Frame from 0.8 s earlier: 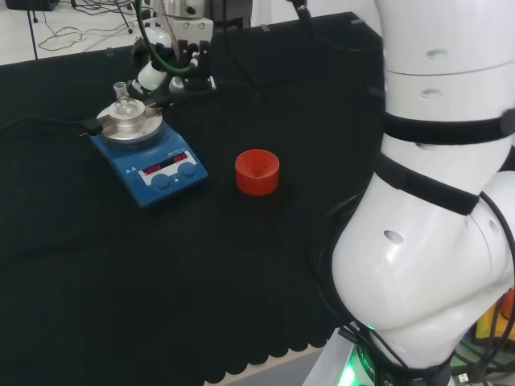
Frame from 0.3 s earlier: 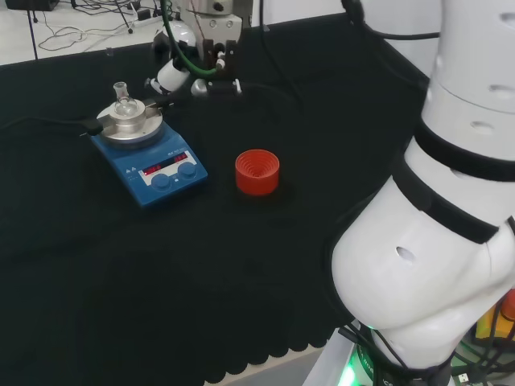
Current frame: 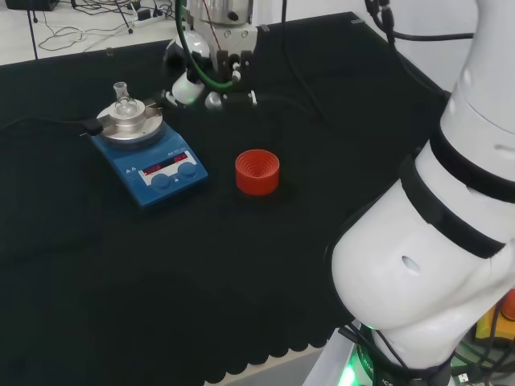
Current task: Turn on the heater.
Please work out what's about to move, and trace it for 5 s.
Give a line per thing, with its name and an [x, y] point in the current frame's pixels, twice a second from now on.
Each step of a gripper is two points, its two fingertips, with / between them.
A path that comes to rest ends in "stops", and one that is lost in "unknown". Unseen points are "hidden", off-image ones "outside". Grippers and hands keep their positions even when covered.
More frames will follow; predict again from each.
robot gripper: [167, 76]/[172, 78] [179, 115]/[184, 117] [178, 124]/[182, 125] [176, 133]/[181, 134] [172, 143]/[177, 143] [168, 153]/[173, 152] [163, 162]/[168, 162] [155, 170]/[160, 170] [156, 172]/[161, 171] stops

